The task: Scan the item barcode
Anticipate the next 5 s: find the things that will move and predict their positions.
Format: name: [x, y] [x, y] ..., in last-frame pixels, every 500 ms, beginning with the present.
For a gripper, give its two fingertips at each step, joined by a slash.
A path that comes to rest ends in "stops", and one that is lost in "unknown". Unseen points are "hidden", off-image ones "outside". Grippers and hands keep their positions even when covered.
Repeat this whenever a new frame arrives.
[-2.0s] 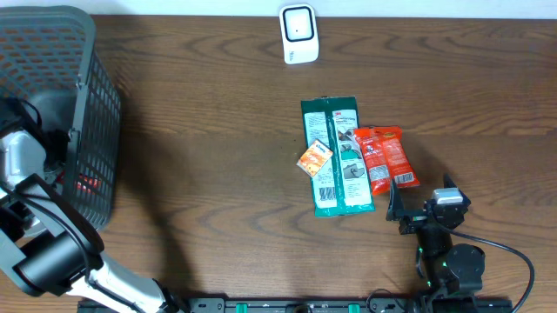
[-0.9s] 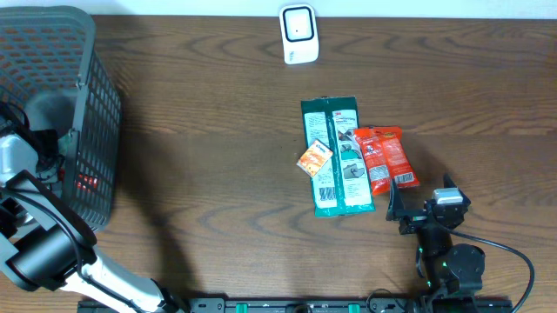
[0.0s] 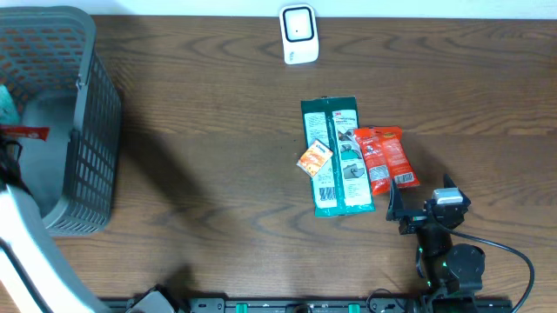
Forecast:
red stick sachet: [17, 131] [166, 175] [244, 186] [279, 187] stops
light teal wipes packet: [2, 108] [167, 136] [242, 157] [273, 169] stops
robot's left gripper: outside [147, 135]/[149, 133] [260, 159]/[265, 157] [253, 169]/[274, 164] [258, 176]/[281, 173] [254, 168]/[277, 165] [255, 167]/[272, 164] [261, 168]/[268, 167] [256, 169]/[271, 166] [264, 164]/[284, 160] [262, 174]/[282, 171]

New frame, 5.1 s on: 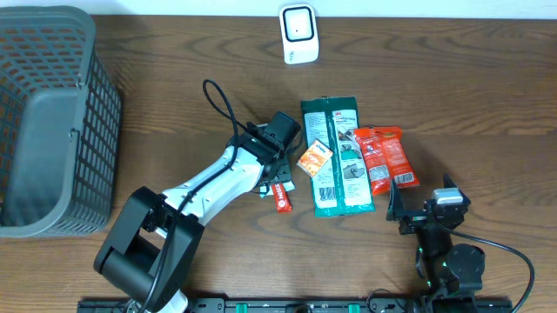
red stick sachet: [279, 187] [278, 187] [276, 186] [272, 187] [267, 189] [261, 189] [235, 184] [223, 161] [228, 165] hidden hidden
robot's left gripper: [260, 175]/[279, 172] [260, 175]/[275, 173] [262, 176]/[270, 174] [258, 176]/[268, 175] [257, 177]/[261, 176] [259, 172]/[261, 172] [223, 172]/[225, 172] [209, 163]/[210, 163] [218, 165]/[223, 165] [221, 168]/[232, 169] [220, 147]/[222, 146]

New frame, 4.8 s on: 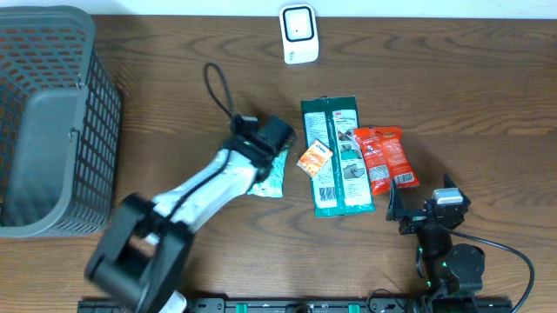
robot's left gripper: [226, 160]/[241, 161] [220, 156]/[222, 156] [230, 168]/[231, 168] [216, 153]/[236, 149] [208, 157]/[241, 150] stops
robot's right gripper: [394, 180]/[440, 176] [394, 180]/[440, 176] [394, 180]/[440, 176] [394, 180]/[440, 176] [394, 180]/[440, 176] [394, 180]/[440, 176] [400, 182]/[447, 179] [424, 140]/[480, 139] [413, 148]/[427, 148] [393, 147]/[420, 147] [395, 153]/[417, 155]

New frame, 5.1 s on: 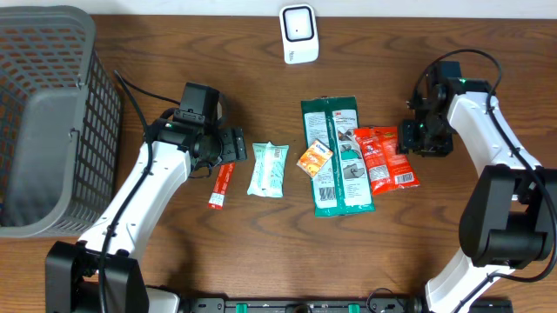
red snack bag: [386, 158] [386, 158] [386, 158] [396, 162] [415, 176] [416, 180] [416, 181] [416, 182] [417, 181] [418, 181] [413, 177]
robot's right gripper: [398, 152]/[419, 154] [385, 140]/[404, 140] [360, 139]/[371, 138] [369, 144]/[377, 143] [420, 151]/[425, 154] [433, 170]/[435, 171] [389, 201]/[389, 201] [380, 177]/[380, 177] [399, 202]/[399, 202] [454, 201]/[454, 201] [436, 198]/[436, 198]

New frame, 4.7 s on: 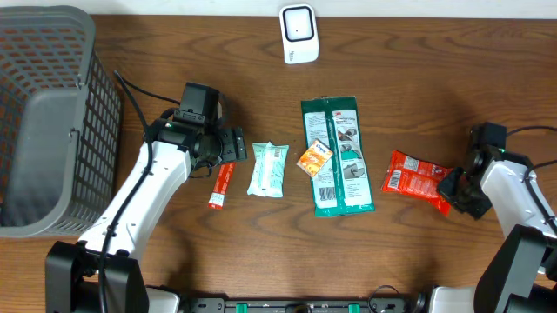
red snack bag: [418, 181] [411, 175] [403, 169] [398, 164] [398, 164] [398, 164] [396, 165] [398, 164] [399, 153] [386, 143] [388, 140]
robot's right gripper: [454, 203]/[454, 203] [429, 196]/[429, 196] [402, 187]/[403, 188] [392, 167]/[411, 178] [410, 145]/[439, 150] [399, 160]/[416, 164] [398, 165]/[408, 167] [400, 165]/[400, 165] [409, 146]/[409, 146] [387, 140]/[387, 140] [390, 115]/[390, 115]

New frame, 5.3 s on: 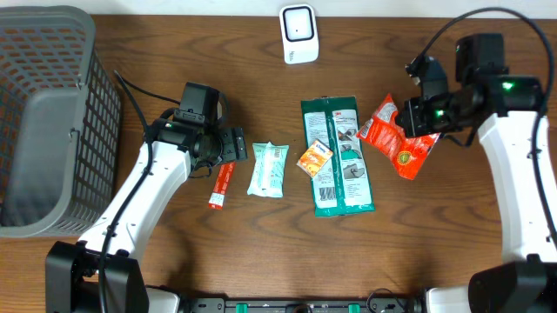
red snack bag: [399, 136] [400, 152] [400, 152] [400, 152] [399, 155] [399, 155] [399, 156] [399, 158] [398, 147] [393, 97] [361, 41]
robot's right gripper: [397, 120]/[397, 120] [394, 142]/[395, 143] [417, 117]/[447, 121] [400, 144]/[422, 145] [398, 159]/[414, 160] [398, 149]/[417, 149] [394, 156]/[414, 157] [396, 158]/[407, 159] [398, 151]/[398, 151] [399, 96]/[399, 96] [362, 39]/[362, 39]

